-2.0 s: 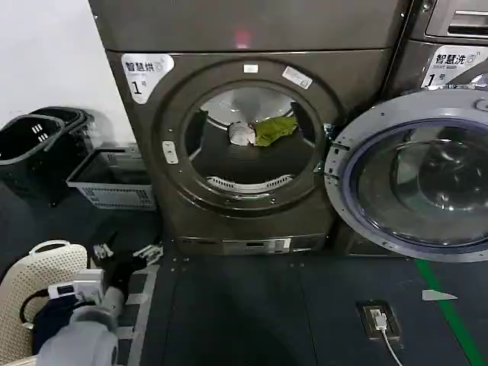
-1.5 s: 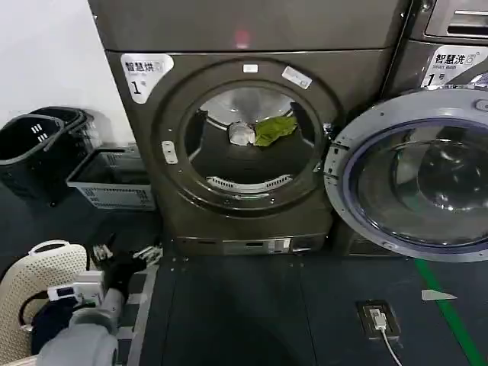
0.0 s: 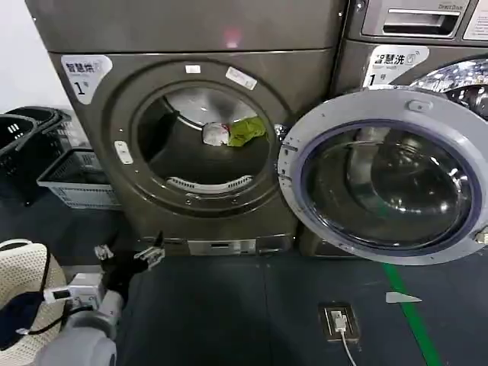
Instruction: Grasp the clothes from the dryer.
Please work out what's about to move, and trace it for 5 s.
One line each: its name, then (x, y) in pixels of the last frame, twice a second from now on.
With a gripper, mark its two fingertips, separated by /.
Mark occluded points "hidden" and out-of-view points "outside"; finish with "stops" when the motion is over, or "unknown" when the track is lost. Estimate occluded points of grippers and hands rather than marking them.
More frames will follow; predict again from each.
white patterned garment: (216, 134) (211, 135) (206, 137) (204, 141) (204, 148) (198, 156) (198, 164) (194, 176) hidden hidden hidden
robot's left gripper: (131, 236)/(164, 238) (133, 236)/(165, 238) (135, 237)/(167, 239) (134, 237)/(166, 239) (134, 238)/(166, 240) (135, 237)/(167, 239) (137, 237)/(168, 240) (139, 238)/(170, 240) (139, 239)/(170, 241) (140, 236)/(171, 238) (146, 208)/(173, 209)

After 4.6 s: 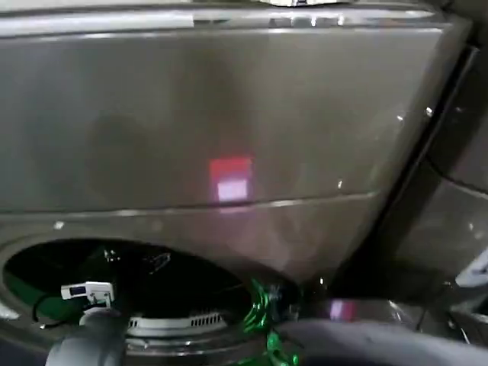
robot's left gripper: (141, 232)/(171, 234) (148, 200)/(174, 200) (163, 164)/(186, 165) (173, 153)/(194, 160) (192, 172)/(199, 191) (193, 189)/(195, 209) (194, 190)/(195, 210) (193, 203)/(194, 207) (196, 207)/(196, 207) (194, 176)/(194, 176) (175, 160)/(175, 160)

